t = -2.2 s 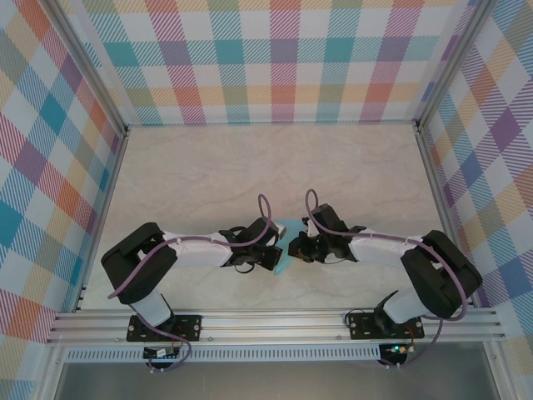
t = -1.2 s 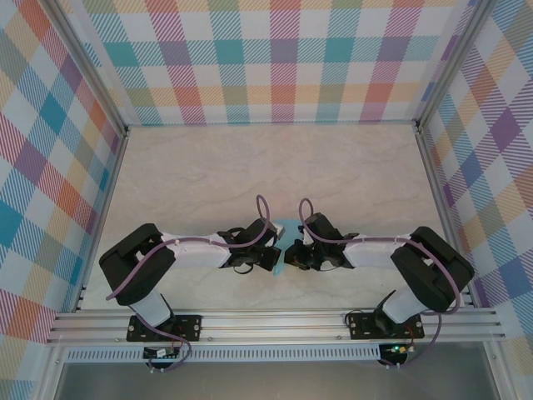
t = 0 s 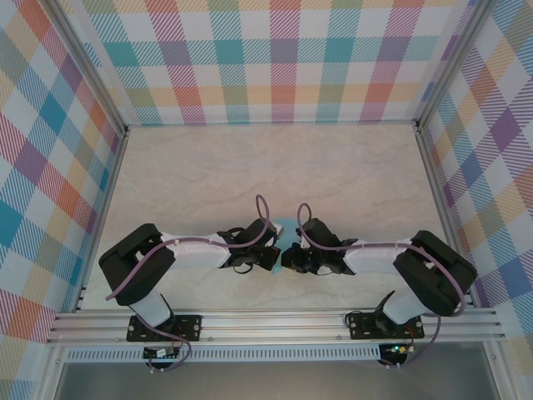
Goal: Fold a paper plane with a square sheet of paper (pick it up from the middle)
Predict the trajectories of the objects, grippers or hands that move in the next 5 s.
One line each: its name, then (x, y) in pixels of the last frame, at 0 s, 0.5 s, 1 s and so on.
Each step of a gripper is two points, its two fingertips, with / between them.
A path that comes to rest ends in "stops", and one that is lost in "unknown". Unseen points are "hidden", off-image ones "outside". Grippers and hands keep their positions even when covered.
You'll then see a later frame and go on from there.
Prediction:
robot's right gripper: (281, 263)/(283, 264) (277, 267)/(279, 268) (276, 269)/(278, 270) (275, 268)/(277, 269) (273, 269)/(275, 269) (272, 269)/(274, 270) (271, 269)/(273, 270) (271, 269)/(273, 270) (269, 271)/(271, 272) (282, 253)/(285, 254) (283, 245)/(286, 247)

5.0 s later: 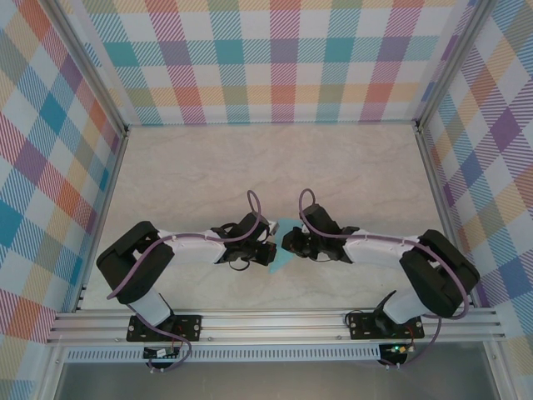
robot's left gripper: (273, 254)/(273, 254) (267, 253)/(271, 255) (275, 257)/(277, 258) (275, 268)/(276, 268) (266, 274)/(269, 274) (266, 264)/(269, 265) (277, 263)/(278, 263) (277, 262)/(278, 263) (276, 263)/(277, 263) (271, 264)/(273, 264) (273, 243)/(276, 244)
robot's right gripper: (283, 245)/(286, 246) (284, 250)/(287, 251) (284, 250)/(287, 251) (284, 250)/(287, 251) (284, 250)/(287, 251) (283, 250)/(286, 251) (284, 248)/(288, 249) (285, 253)/(288, 254) (295, 244)/(297, 245) (304, 235)/(308, 238) (304, 238)/(316, 245)

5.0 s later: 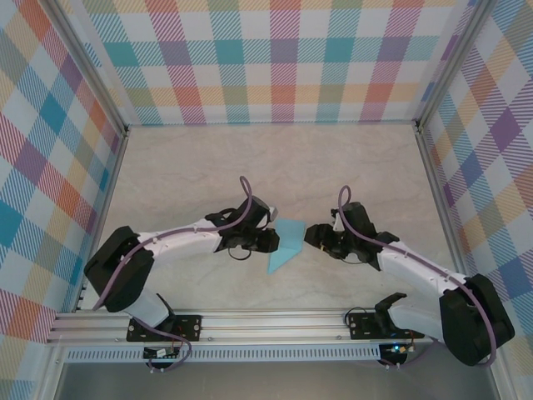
robot's left gripper: (272, 243)/(276, 244) (275, 246)/(276, 247) (273, 249)/(274, 249) (273, 249)/(274, 249) (273, 249)/(274, 249) (272, 244)/(275, 245) (265, 248)/(270, 249) (267, 253)/(273, 255) (270, 261)/(281, 266) stops
robot's right gripper: (305, 238)/(316, 245) (297, 249)/(310, 256) (291, 245)/(302, 251) (289, 243)/(299, 249) (287, 244)/(295, 249) (287, 245)/(291, 247) stops

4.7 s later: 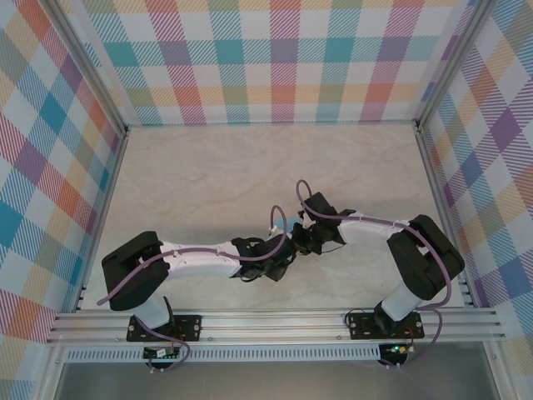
robot's left gripper: (270, 259)/(281, 265) (266, 261)/(279, 269) (269, 261)/(280, 269) (270, 262)/(275, 265) (272, 262)/(272, 262) (270, 259)/(270, 259) (269, 261)/(269, 261) (267, 259)/(267, 259) (266, 258)/(266, 258) (262, 259)/(266, 259) (262, 260)/(263, 261)
robot's right gripper: (286, 248)/(288, 249) (284, 245)/(286, 246) (284, 243)/(286, 244) (283, 243)/(286, 244) (282, 242)/(287, 244) (284, 233)/(298, 238) (288, 239)/(293, 241) (279, 241)/(283, 243) (273, 240)/(276, 241) stops

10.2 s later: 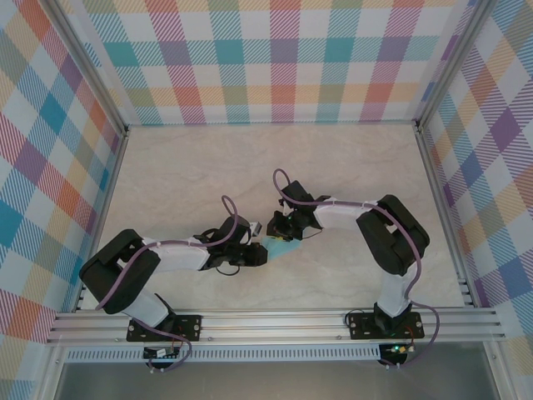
robot's left gripper: (262, 257)/(266, 257) (257, 255)/(263, 255) (259, 255)/(264, 255) (259, 255)/(260, 255) (251, 242)/(258, 241) (261, 251)/(265, 251) (267, 256)/(270, 256) (264, 257)/(266, 257) (257, 261)/(260, 261) (260, 253)/(264, 253) (268, 252)/(271, 252)

